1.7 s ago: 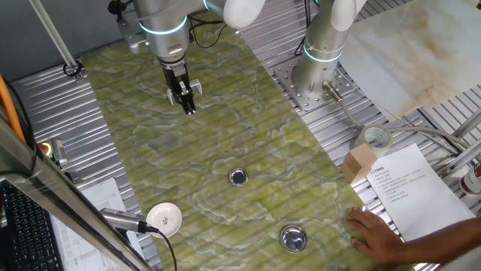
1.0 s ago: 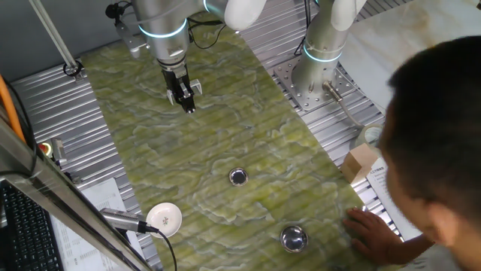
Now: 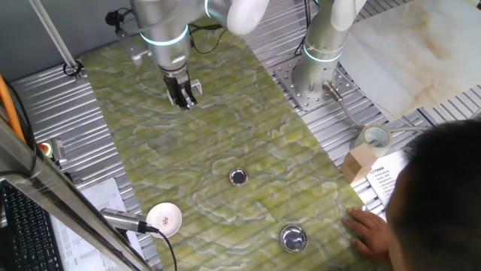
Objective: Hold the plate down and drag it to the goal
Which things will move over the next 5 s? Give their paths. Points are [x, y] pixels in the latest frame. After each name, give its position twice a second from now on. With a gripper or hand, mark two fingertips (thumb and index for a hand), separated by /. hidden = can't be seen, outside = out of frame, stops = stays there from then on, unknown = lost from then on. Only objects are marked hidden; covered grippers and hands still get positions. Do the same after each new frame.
gripper: [184, 110]/[184, 110] [190, 122]/[190, 122] [196, 132]/[196, 132] [196, 134]/[196, 134] [196, 134]/[196, 134] [196, 133]/[196, 133] [197, 134]/[197, 134] [212, 143]/[212, 143] [219, 146]/[219, 146] [219, 148]/[219, 148] [228, 161]/[223, 156]

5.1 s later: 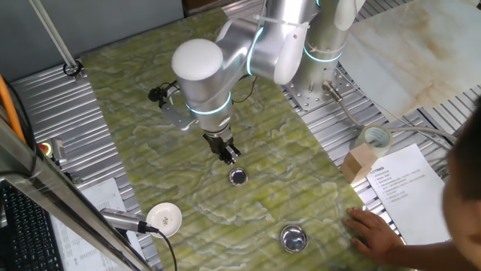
small shiny metal plate: [238, 177] [238, 177] [238, 177] [238, 177] [236, 181] [230, 185] [225, 188] [219, 190] [226, 188] [233, 186] [239, 183]
human hand on the left: outside [251, 202]/[241, 207] [245, 188]/[237, 191] [242, 183]/[235, 185] [239, 187]/[232, 190] [234, 191]/[227, 194] [229, 193]/[222, 196] [224, 196]/[217, 199] [231, 194]/[224, 197] [238, 191]/[231, 194] [244, 189]/[236, 192]
gripper: [228, 162]/[224, 158] [226, 160]/[226, 160] [229, 167]/[229, 167] [235, 171]/[235, 171] [237, 172]/[237, 172] [237, 171]/[237, 171] [236, 173]/[236, 173] [228, 183]/[228, 183] [227, 186]/[227, 186] [225, 184]/[225, 184] [230, 180]/[226, 177]

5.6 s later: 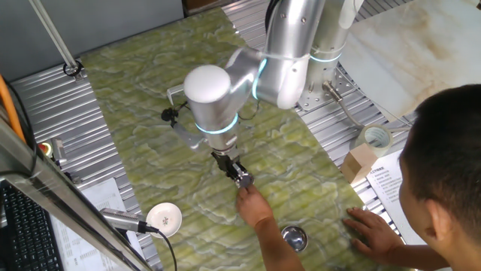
human hand on the left: [250, 185]/[242, 188] [255, 181]/[246, 184] [253, 182]/[245, 185] [250, 185]/[242, 187] [247, 188]/[240, 190] [250, 188]/[242, 190] [248, 229]/[237, 233] outside outside outside outside
gripper: [235, 178]/[231, 174] [237, 177]/[233, 173] [242, 172]/[237, 168] [243, 172]/[238, 169] [244, 176]/[240, 172] [242, 174]/[241, 173] [241, 174]/[241, 174] [240, 175]/[240, 175] stops

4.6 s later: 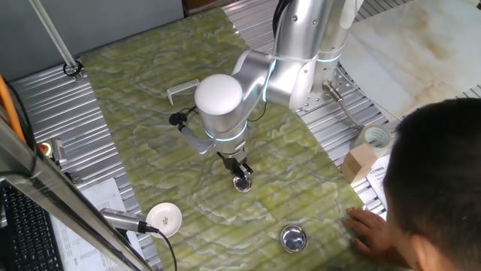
small shiny metal plate: [242, 183] [241, 182] [239, 178] [237, 175] [235, 174] [234, 173] stops
gripper: [238, 173]/[238, 173] [237, 172]/[237, 172] [234, 167]/[234, 167] [233, 168]/[233, 167] [230, 164]/[230, 164] stops

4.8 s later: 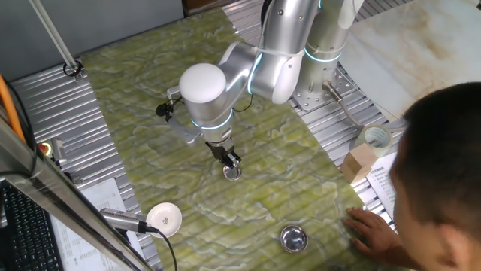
small shiny metal plate: [232, 172] [231, 172] [231, 172] [228, 169] [225, 162] [222, 158] [222, 157] [221, 157] [219, 156] [218, 155] [216, 152]
gripper: [227, 163]/[227, 163] [227, 163]/[227, 163] [227, 163]/[227, 163] [224, 160]/[224, 159] [220, 154]/[220, 154] [217, 150]/[217, 150] [217, 149]/[217, 149] [217, 149]/[217, 149] [217, 149]/[217, 149] [215, 146]/[214, 146] [212, 143]/[212, 143]

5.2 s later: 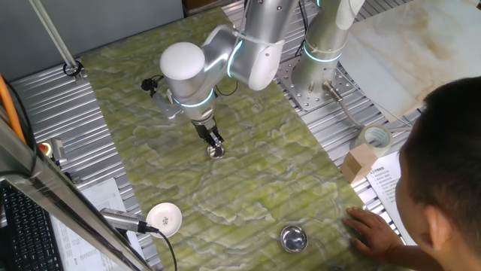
small shiny metal plate: [216, 151] [214, 148] [214, 147] [213, 146] [213, 146] [209, 140] [207, 137] [206, 135] [206, 134] [204, 133] [200, 129]
gripper: [212, 143]/[212, 143] [210, 140]/[210, 140] [209, 138]/[209, 138] [209, 138]/[209, 138] [209, 138]/[209, 138] [206, 134]/[206, 134] [203, 129]/[203, 129] [201, 125]/[201, 125] [201, 125]/[201, 125] [201, 125]/[201, 125] [196, 120]/[196, 120]

